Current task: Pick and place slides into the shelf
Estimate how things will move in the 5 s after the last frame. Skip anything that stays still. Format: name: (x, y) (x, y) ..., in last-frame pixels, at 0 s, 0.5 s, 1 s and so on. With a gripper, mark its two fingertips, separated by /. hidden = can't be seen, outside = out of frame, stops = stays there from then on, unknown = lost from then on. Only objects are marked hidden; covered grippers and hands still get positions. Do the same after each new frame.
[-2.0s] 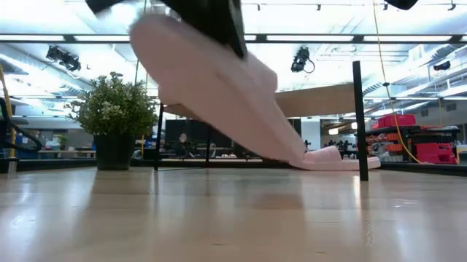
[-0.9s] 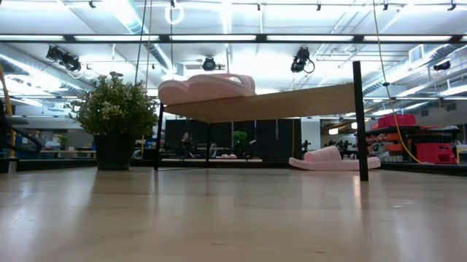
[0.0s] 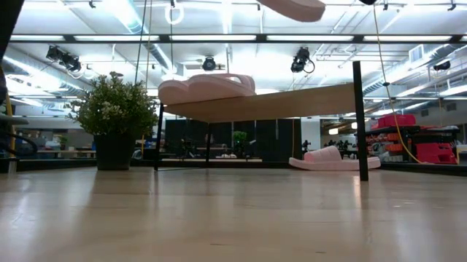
robot's left gripper: outside outside (245, 7)/(245, 7) (252, 4)/(252, 4) (251, 7)/(250, 7) (252, 4)/(251, 4) (251, 7)/(251, 7) (251, 7)/(250, 7) (251, 6)/(250, 6) (253, 5)/(253, 5) (260, 16)/(257, 15)
robot's right gripper: outside outside outside outside outside outside outside/(320, 10) (299, 0)/(306, 25) (309, 5)/(316, 29) (293, 9)/(299, 29) (296, 14)/(298, 21)

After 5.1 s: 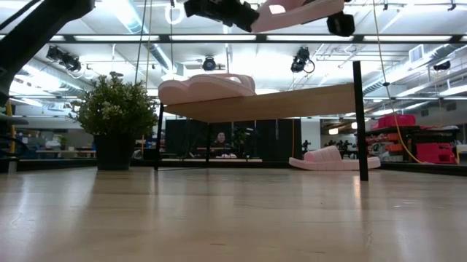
pink slide sandal: (297, 10) (306, 10) (314, 12) (309, 26) (303, 40) (299, 52) (298, 53) (292, 59) (284, 67) (279, 71) (276, 71)
robot's left gripper: (261, 17)/(258, 15) (269, 11)/(267, 8) (266, 17)/(265, 13) (254, 17)/(255, 13) outside outside (224, 5)/(224, 5) (217, 12)/(217, 11) (216, 14)/(217, 13) stops
robot's right gripper: (298, 12)/(300, 19) (312, 7)/(314, 13) (315, 16)/(318, 22) (320, 34)/(325, 38) (306, 52)/(310, 56) (306, 52)/(310, 56) (306, 51)/(310, 55) (296, 60)/(301, 65) (291, 67)/(295, 72) (285, 76)/(291, 81) (282, 73)/(292, 82)

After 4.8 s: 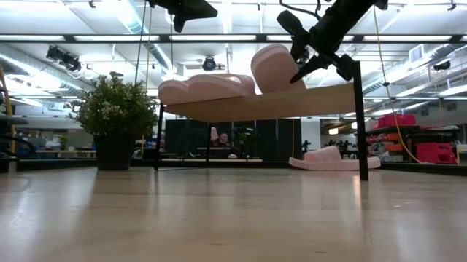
pink slide sandal: (277, 71) (276, 73) (285, 71) (287, 74) (290, 77) (290, 80) (290, 80) (289, 80) (286, 80) (283, 80) (280, 80)
robot's right gripper: (284, 74)/(291, 81) (280, 69)/(291, 78) (289, 68)/(301, 76) (291, 69)/(307, 80) (297, 71)/(315, 82) (295, 70)/(312, 81) (300, 67)/(318, 79) (307, 75)/(323, 84) (304, 74)/(318, 83) (296, 70)/(310, 80) (291, 68)/(304, 78)

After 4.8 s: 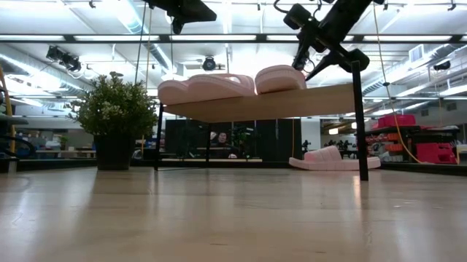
robot's left gripper: (215, 19)/(216, 17) (216, 18)/(216, 18) (215, 20)/(215, 20) (214, 21)/(215, 20) (213, 23)/(213, 22) (211, 27)/(211, 27) (210, 29)/(210, 28) (210, 30)/(210, 29) (209, 31)/(209, 31) (200, 41)/(200, 40) (196, 44)/(197, 44)
robot's right gripper: (293, 69)/(306, 79) (291, 67)/(304, 77) (290, 62)/(303, 73) (297, 49)/(308, 61) (328, 56)/(336, 63) (329, 85)/(338, 90) (307, 102)/(316, 107) (307, 122)/(318, 127) (323, 125)/(336, 129) (345, 132)/(361, 135) (338, 131)/(354, 134)

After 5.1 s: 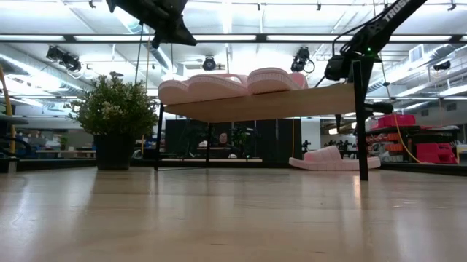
pink slide sandal: (333, 160) (333, 160) (333, 160) (333, 160) (333, 160) (333, 160) (333, 160) (333, 160) (333, 160) (332, 149) (339, 105)
robot's left gripper: (196, 44)/(196, 44) (196, 44)/(196, 44) (196, 44)/(196, 44) (196, 45)/(196, 44) (196, 46)/(196, 45) (197, 54)/(198, 53) stops
robot's right gripper: (338, 130)/(353, 133) (319, 126)/(331, 128) (347, 132)/(360, 130) (345, 133)/(359, 131) (347, 135)/(361, 134) (338, 130)/(351, 133) (329, 130)/(342, 134) (318, 132)/(331, 134) (318, 147)/(332, 151) (314, 148)/(315, 148) (324, 97)/(324, 97)

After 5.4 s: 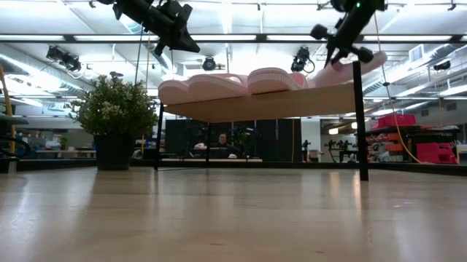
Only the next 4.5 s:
pink slide sandal: (342, 74) (341, 53) (357, 30) (344, 23) (346, 28) (313, 21) (282, 31) (311, 57) (320, 46) (311, 53)
robot's left gripper: (198, 51)/(199, 51) (198, 52)/(199, 52) (200, 51)/(201, 50) (220, 24)/(221, 23) (233, 20)/(234, 19) (229, 30)/(230, 28) (229, 30)/(229, 29) (228, 32)/(228, 31) (225, 36)/(225, 35) (224, 36)/(224, 35)
robot's right gripper: (324, 66)/(325, 66) (320, 48)/(321, 48) (337, 15)/(337, 15) (323, 5)/(323, 6) (330, 14)/(331, 15) (293, 4)/(293, 4) (277, 16)/(278, 17) (313, 49)/(313, 50) (324, 26)/(323, 27) (311, 35)/(311, 35)

